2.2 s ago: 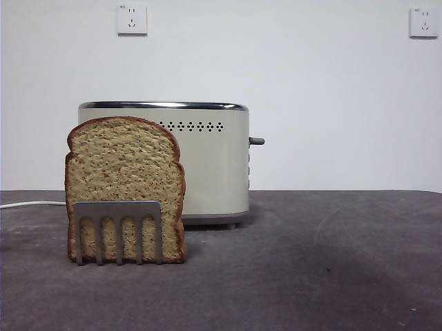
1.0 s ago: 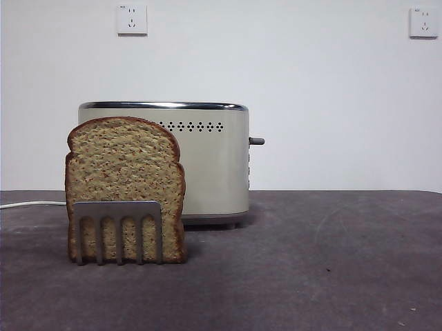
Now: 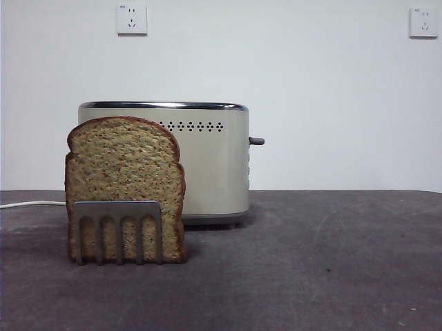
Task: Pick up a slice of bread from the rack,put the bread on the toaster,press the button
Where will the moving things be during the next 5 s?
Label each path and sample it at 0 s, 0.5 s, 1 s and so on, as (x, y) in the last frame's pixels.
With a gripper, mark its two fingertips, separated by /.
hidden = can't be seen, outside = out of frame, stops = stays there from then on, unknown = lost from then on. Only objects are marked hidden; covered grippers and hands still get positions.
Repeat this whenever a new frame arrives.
slice of brown bread: (125, 191) (125, 191) (125, 191) (124, 191) (117, 188) (131, 107) (156, 11) (154, 54) (162, 80) (168, 112) (168, 110)
left gripper: outside (124, 66)/(128, 62) (129, 114)/(139, 107) (130, 141)/(139, 136) (124, 137)/(128, 134) outside outside (151, 17)/(154, 15) (162, 48)/(164, 47) (171, 83)/(173, 82) (165, 40)/(168, 38)

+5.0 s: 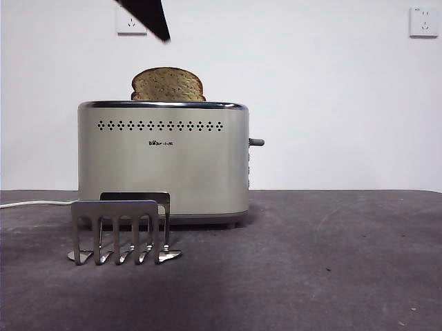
slice of brown bread: (168, 110) (168, 110) (168, 110) (169, 113) (169, 128) (169, 138) (169, 132) (168, 119) (168, 110) stops
grey toaster lever: (257, 142) (257, 142) (257, 142) (257, 145) (257, 160) (257, 169) (256, 162) (257, 149) (257, 141) stops
right gripper: outside (300, 53)/(301, 55) (265, 100)/(266, 102) (255, 128)/(257, 130) (255, 152)/(256, 155) (255, 161)/(256, 164) (257, 154)/(259, 157) outside outside outside outside

